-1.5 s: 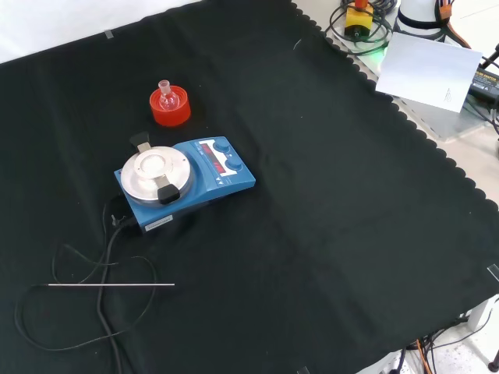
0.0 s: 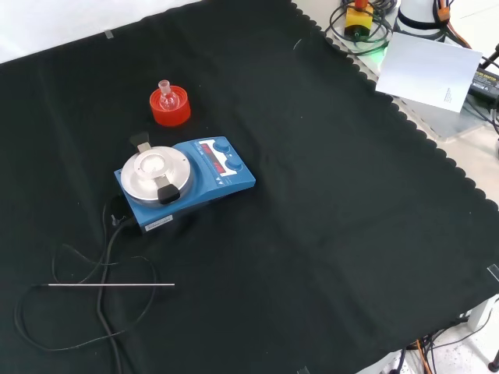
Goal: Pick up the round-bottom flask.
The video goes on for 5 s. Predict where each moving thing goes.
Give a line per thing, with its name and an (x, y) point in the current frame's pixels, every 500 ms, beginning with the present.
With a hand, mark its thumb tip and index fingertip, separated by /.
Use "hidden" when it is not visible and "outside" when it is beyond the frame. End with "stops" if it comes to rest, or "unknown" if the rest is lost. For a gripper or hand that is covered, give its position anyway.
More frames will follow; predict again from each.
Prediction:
white robot hand: outside outside outside (186, 41)/(143, 21) (181, 64)/(142, 47) (175, 77)/(140, 61) (174, 83)/(140, 67) (177, 88)/(142, 73) (179, 93)/(144, 79) (177, 95)/(146, 83) (175, 96)/(157, 89)

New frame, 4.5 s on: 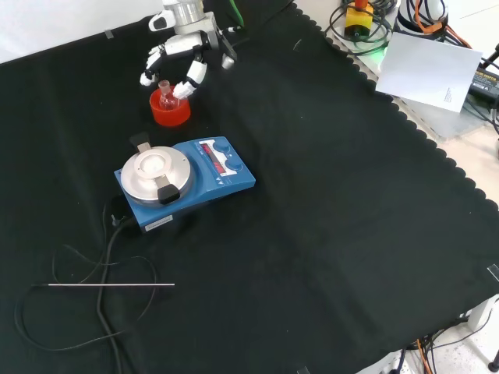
white robot hand: (177, 95)/(146, 83) (175, 96)/(157, 89) (172, 94)/(155, 87) (170, 93)/(158, 87) (168, 91)/(161, 87) (168, 94)/(155, 86) (171, 101)/(146, 90) (171, 106)/(148, 96) (170, 108)/(152, 99) (169, 108)/(157, 103) (169, 107)/(157, 102)

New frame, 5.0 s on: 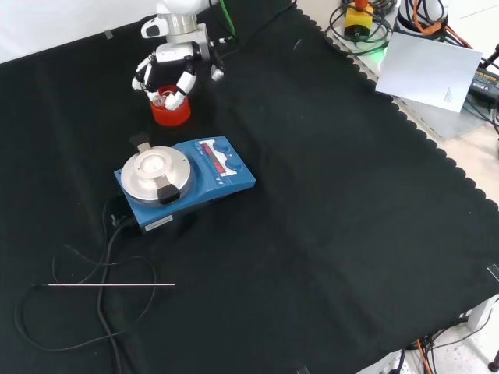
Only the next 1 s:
small glass round-bottom flask: (168, 100) (164, 94) (165, 76)
white robot hand: (169, 107)/(157, 102) (169, 96)/(154, 88) (172, 76)/(157, 67)

